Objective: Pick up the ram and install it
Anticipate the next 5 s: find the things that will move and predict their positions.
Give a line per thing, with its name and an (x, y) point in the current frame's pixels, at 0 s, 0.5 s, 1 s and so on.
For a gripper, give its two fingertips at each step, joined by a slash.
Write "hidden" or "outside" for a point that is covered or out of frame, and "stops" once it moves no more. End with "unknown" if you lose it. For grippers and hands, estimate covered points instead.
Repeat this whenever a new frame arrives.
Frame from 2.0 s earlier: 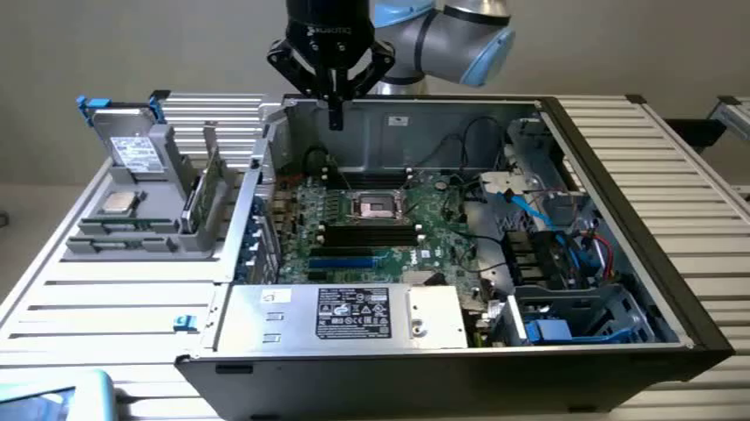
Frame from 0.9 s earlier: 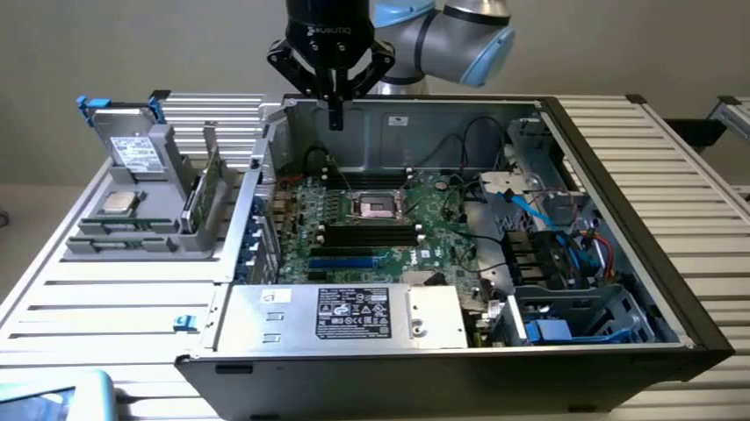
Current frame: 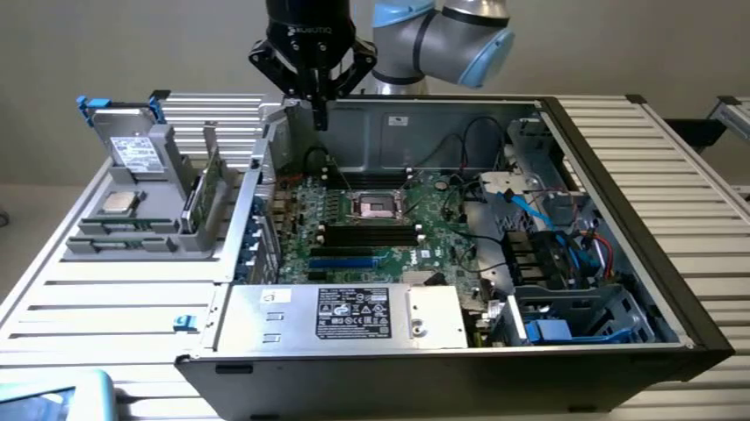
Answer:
gripper: (321, 123)/(321, 123) (302, 124)/(301, 123) (282, 124)/(281, 124) (263, 125)/(262, 125) (243, 126)/(242, 126) (223, 126)/(223, 126) (204, 126)/(204, 126) (185, 126)/(184, 126) (165, 126)/(165, 126) (145, 126)/(145, 126) (126, 127)/(125, 127)

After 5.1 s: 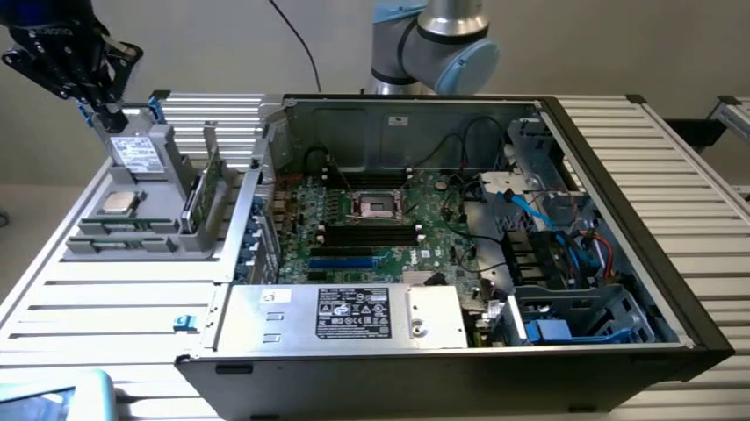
gripper: (121, 127)/(121, 127) (102, 127)/(101, 127) (82, 129)/(81, 129) (67, 131)/(66, 131) stops

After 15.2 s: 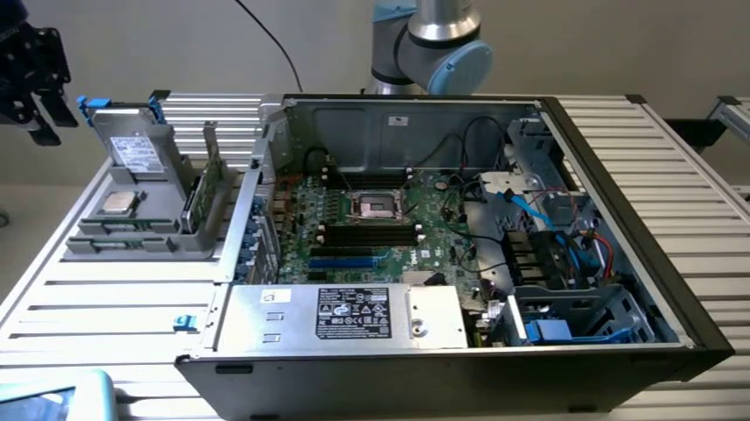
gripper: (66, 125)/(50, 142) (70, 132)/(54, 149) (74, 139)/(59, 156) (79, 146)/(64, 163) (84, 153)/(70, 170) (88, 159)/(74, 177) (91, 166)/(77, 184) (95, 173)/(81, 191) (102, 178)/(89, 195) (105, 184)/(92, 202) (108, 190)/(95, 208)

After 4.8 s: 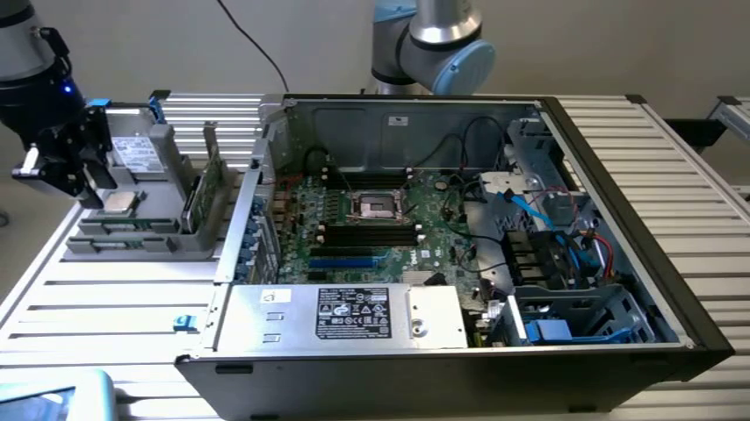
gripper: (106, 188)/(94, 205) (110, 193)/(97, 211) (113, 199)/(101, 217) (117, 204)/(105, 222) (120, 209)/(109, 227) (123, 213)/(112, 231) (126, 217)/(115, 235) (127, 221)/(117, 239) (128, 223)/(117, 241) (131, 225)/(120, 243) (131, 227)/(122, 245)

